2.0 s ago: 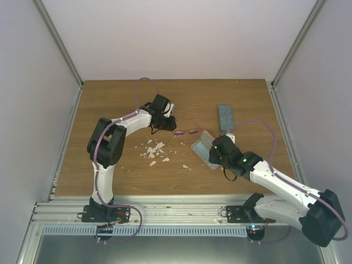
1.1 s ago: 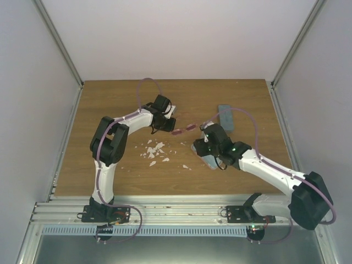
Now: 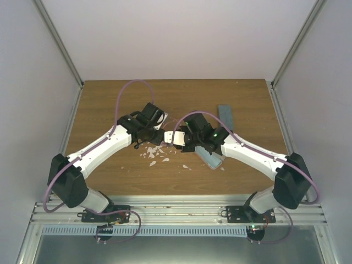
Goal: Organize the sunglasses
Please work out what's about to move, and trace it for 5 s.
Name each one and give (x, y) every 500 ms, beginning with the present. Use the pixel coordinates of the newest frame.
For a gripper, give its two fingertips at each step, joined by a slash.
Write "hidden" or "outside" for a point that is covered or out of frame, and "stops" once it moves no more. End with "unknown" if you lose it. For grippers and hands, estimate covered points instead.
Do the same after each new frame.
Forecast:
robot's left gripper: (158, 136)/(159, 136) (158, 135)/(158, 135) (157, 134)/(158, 134) (161, 135)/(162, 135) (162, 134)/(163, 135) (161, 133)/(164, 134) (153, 114)/(159, 117) (166, 125)/(167, 127) (166, 124)/(167, 127) (171, 116)/(174, 117) (179, 126)/(178, 129)
robot's right gripper: (172, 144)/(172, 137) (174, 144)/(173, 140) (174, 145)/(174, 137) (168, 143)/(168, 136) (172, 144)/(171, 137) (173, 142)/(173, 141) (174, 140)/(174, 138) (169, 141)/(169, 139) (168, 142)/(168, 141) (170, 149)/(170, 147) (168, 142)/(168, 140)

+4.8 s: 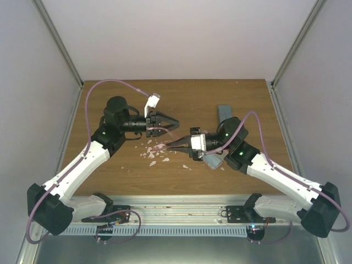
pink sunglasses: (169, 142) (175, 135) (186, 140) (200, 149) (204, 152) stops
robot's left gripper: (178, 123)/(178, 125) (170, 117)/(173, 121) (133, 120)/(141, 119) (141, 139)/(147, 137) (145, 140)/(150, 138) (146, 140)/(151, 138) (146, 140)/(151, 139) (146, 141)/(152, 139) (153, 142)/(158, 141) (164, 150)/(170, 150) (170, 155)/(176, 155)
robot's right gripper: (167, 148)/(167, 146) (172, 135)/(172, 133) (187, 142)/(188, 142) (199, 150)/(200, 150) (200, 151)/(201, 151) (201, 151)/(202, 151) (199, 153)/(204, 151) (199, 150)/(207, 145) (200, 142)/(206, 140) (202, 149)/(209, 147) (201, 149)/(205, 148)

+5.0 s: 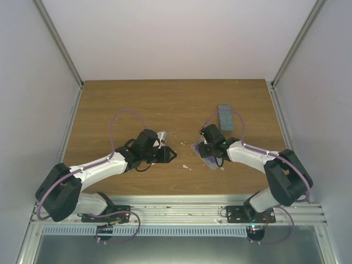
pink glasses case: (208, 151) (208, 151) (208, 151) (207, 153) (207, 155) (206, 155) (204, 154) (203, 141) (205, 125) (207, 123) (207, 123)
robot's left gripper: (170, 155)/(176, 155) (183, 161)/(187, 160) (198, 166)/(198, 166) (201, 164)/(201, 164) (191, 163)/(191, 163) (178, 151)/(179, 151) (171, 151)/(173, 151) (167, 149)/(168, 149) (164, 152)/(166, 152) (162, 154)/(166, 153) (149, 144)/(166, 142)
robot's right gripper: (201, 149)/(205, 148) (206, 137)/(214, 136) (217, 139)/(223, 139) (210, 147)/(215, 147) (204, 149)/(218, 148) (200, 156)/(218, 153) (196, 161)/(213, 157) (197, 153)/(211, 152) (200, 125)/(213, 125) (199, 124)/(215, 124) (208, 113)/(228, 115)

